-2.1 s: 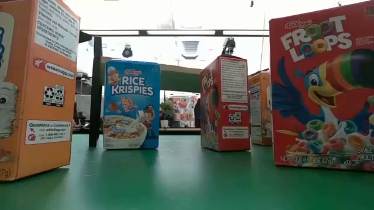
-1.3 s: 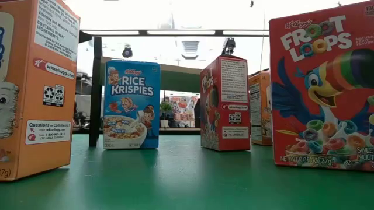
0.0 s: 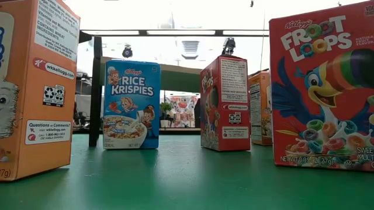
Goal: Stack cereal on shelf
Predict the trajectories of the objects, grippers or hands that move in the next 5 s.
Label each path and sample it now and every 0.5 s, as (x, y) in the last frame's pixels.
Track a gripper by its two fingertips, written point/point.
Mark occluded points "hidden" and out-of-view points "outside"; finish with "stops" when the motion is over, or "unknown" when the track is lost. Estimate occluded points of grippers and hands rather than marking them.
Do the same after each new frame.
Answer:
robot's left gripper: (91, 38)/(91, 38) (91, 38)/(91, 38) (91, 38)/(91, 38) (91, 38)/(91, 38) (91, 38)/(91, 38) (91, 38)/(91, 38) (90, 23)/(90, 23) outside outside outside outside
robot's right gripper: (295, 66)/(295, 66) (295, 66)/(295, 66) (295, 66)/(295, 66) (295, 66)/(295, 66) (295, 66)/(295, 66) (295, 66)/(295, 66) (295, 66)/(295, 66) (295, 66)/(295, 66) (294, 66)/(294, 66) (290, 61)/(290, 61) (284, 33)/(284, 34)

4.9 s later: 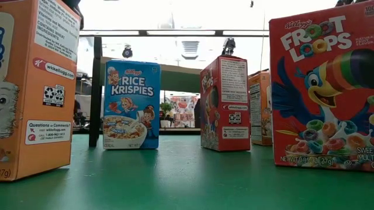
robot's right gripper: (286, 38)/(286, 38) (274, 29)/(274, 29) (244, 18)/(244, 18) (225, 22)/(225, 22) (221, 25)/(221, 25) (221, 26)/(221, 27) (219, 17)/(219, 17) (226, 11)/(226, 11) (258, 35)/(257, 35) (263, 42)/(262, 43) (267, 47)/(262, 55)

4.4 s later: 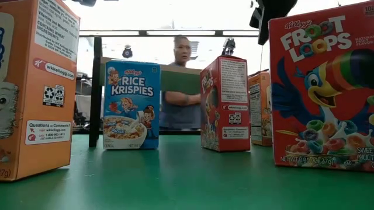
orange Mini-Wheats cereal box: (271, 109) (271, 109) (271, 109) (271, 109) (270, 97) (254, 63) (221, 13) (210, 27) (199, 42) (192, 50) (192, 50)
robot's right gripper: (262, 43)/(262, 43) (263, 43)/(260, 51) (281, 69)/(271, 76) (280, 79)/(271, 83) (277, 78)/(273, 80) (272, 37)/(269, 43) outside (199, 17)/(201, 21) (194, 34)/(196, 39) (194, 10)/(197, 18) (220, 28)/(220, 29)

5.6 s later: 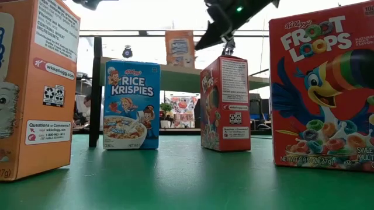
orange Mini-Wheats cereal box: (180, 50) (159, 50) (156, 50) (146, 50) stops
robot's right gripper: (195, 49)/(195, 49) (174, 55)/(174, 55) (174, 46)/(174, 46) (164, 47)/(164, 47) (172, 48)/(172, 48) (164, 42)/(164, 42) (161, 32)/(161, 32) (142, 45)/(142, 45) (145, 52)/(145, 52) (148, 60)/(148, 60) (157, 50)/(157, 50)

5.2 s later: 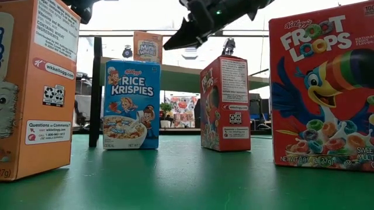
orange Mini-Wheats cereal box: (148, 51) (148, 51) (148, 51) (144, 50) (139, 49) (133, 47) stops
robot's right gripper: (165, 48)/(165, 48) (180, 56)/(180, 56) (164, 54)/(164, 54) (159, 46)/(159, 46) (154, 47)/(154, 47) (153, 45)/(153, 45) (152, 35)/(152, 35) (136, 56)/(136, 56) (124, 67)/(124, 67) (130, 70)/(130, 70) (133, 72)/(133, 72)

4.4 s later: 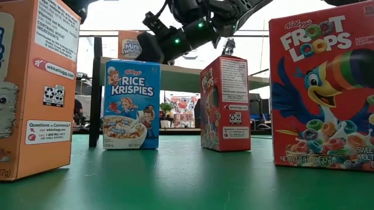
robot's right gripper: (130, 70)/(130, 70) (133, 72)/(133, 72) (135, 73)/(135, 73) (137, 69)/(137, 69) (134, 63)/(134, 63) (147, 19)/(147, 19) (208, 25)/(208, 25) (208, 33)/(218, 41) (201, 38)/(228, 54) (208, 60)/(235, 70) (209, 78)/(236, 86)

